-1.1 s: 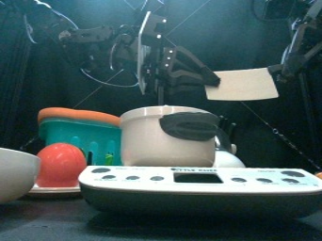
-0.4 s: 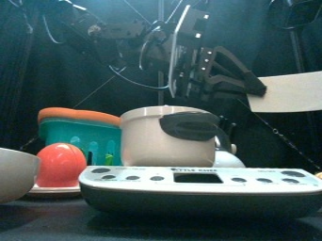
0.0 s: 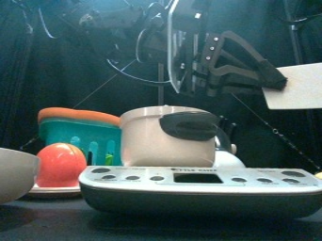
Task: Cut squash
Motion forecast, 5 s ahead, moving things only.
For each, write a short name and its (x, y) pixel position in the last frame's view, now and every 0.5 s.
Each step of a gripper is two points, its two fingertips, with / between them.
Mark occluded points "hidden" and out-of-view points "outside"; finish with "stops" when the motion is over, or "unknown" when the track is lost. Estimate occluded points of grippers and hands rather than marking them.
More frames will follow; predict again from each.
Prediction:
wooden toy cleaver: (299, 87) (307, 120) (304, 138) (303, 141) (302, 145) (302, 149) (305, 154) (306, 155) (307, 156) (308, 161) (311, 165)
beige pot with black handle: (169, 137) (169, 137) (167, 137) (164, 137) (161, 137) (159, 137) (163, 137) (163, 137) (163, 137) (163, 135) (162, 133)
left gripper: (286, 84)/(281, 84) (309, 117)/(303, 115) (300, 135)/(295, 134) (296, 140)/(290, 139) (291, 145)/(286, 143) (289, 150)/(284, 148) (294, 157)/(289, 155) (298, 157)/(292, 155) (300, 158)/(294, 156) (300, 163)/(295, 161) (301, 169)/(295, 167)

